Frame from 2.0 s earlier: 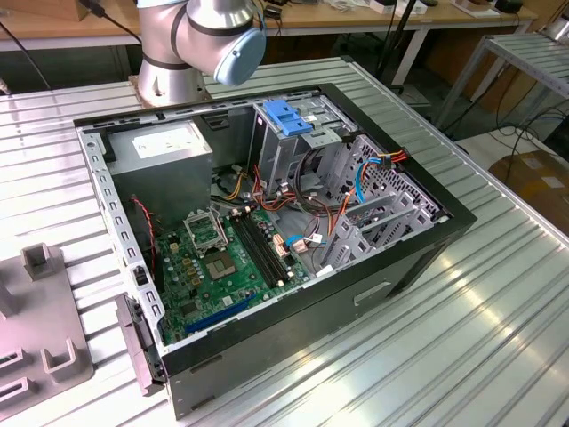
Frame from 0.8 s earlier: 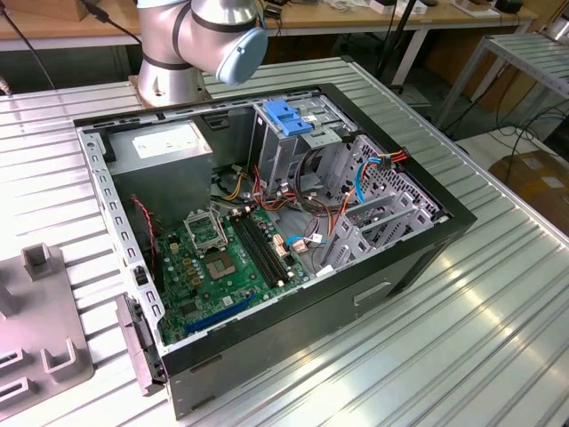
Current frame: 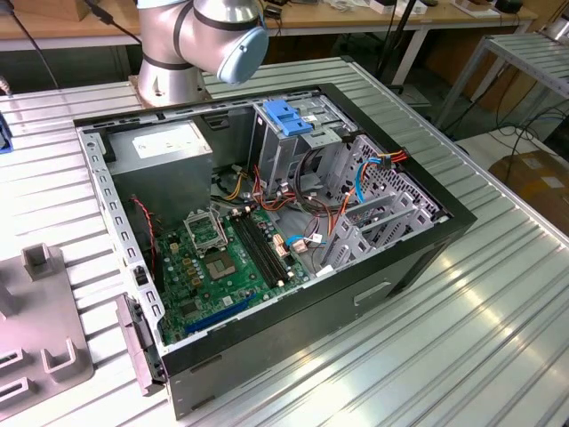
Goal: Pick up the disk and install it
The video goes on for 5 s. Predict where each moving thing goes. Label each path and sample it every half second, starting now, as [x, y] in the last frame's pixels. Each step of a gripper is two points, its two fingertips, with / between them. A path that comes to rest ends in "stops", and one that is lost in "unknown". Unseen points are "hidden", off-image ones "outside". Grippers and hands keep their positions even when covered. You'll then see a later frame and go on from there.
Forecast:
hard disk in blue caddy: [0, 80] [0, 78] [0, 76] [1, 74] [2, 72] [18, 70] [36, 68] [54, 66] [72, 64] [90, 62] [109, 60]
gripper: outside outside outside outside outside outside outside [7, 32]/[11, 46] [29, 31]/[34, 45] [48, 29]/[54, 43] [70, 28]/[77, 42]

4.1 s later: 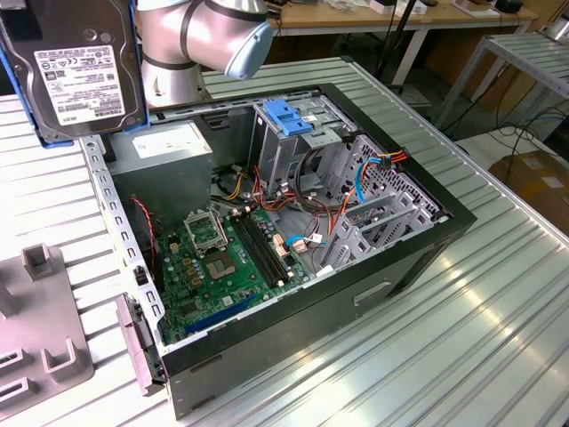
hard disk in blue caddy: [76, 63] [94, 61] [112, 60] [131, 58] [144, 60] [156, 64] [168, 68] [184, 72] [200, 75] [217, 80] [235, 87]
gripper: [33, 30]/[38, 44] [53, 29]/[59, 43] [73, 28]/[80, 41] [96, 27]/[104, 40] [113, 29]/[121, 42] [129, 38]/[137, 51] [137, 40]/[146, 54] [157, 41]/[167, 55] [173, 49]/[184, 63] [190, 56]/[201, 71] [209, 63]/[220, 78]

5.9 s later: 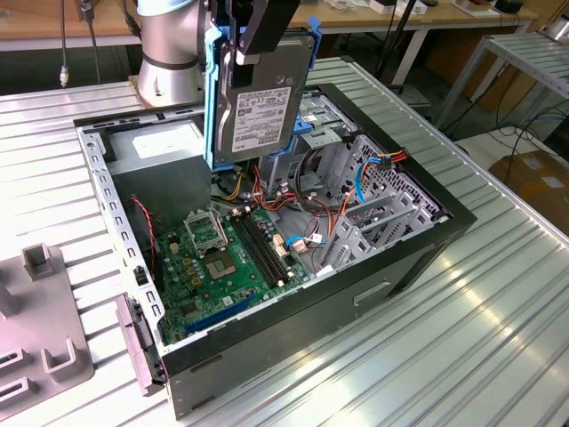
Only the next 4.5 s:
hard disk in blue caddy: [260, 96] [260, 96] [260, 96] [267, 105] [280, 115] [301, 121] [315, 125] [328, 129] [340, 133] [347, 142]
gripper: [232, 70]/[244, 85] [232, 70]/[245, 85] [233, 70]/[245, 85] [239, 78]/[252, 94] [249, 92]/[263, 108] [278, 96]/[292, 111] [286, 103]/[300, 119] [299, 106]/[314, 121] [317, 108]/[332, 123] [324, 118]/[340, 133]

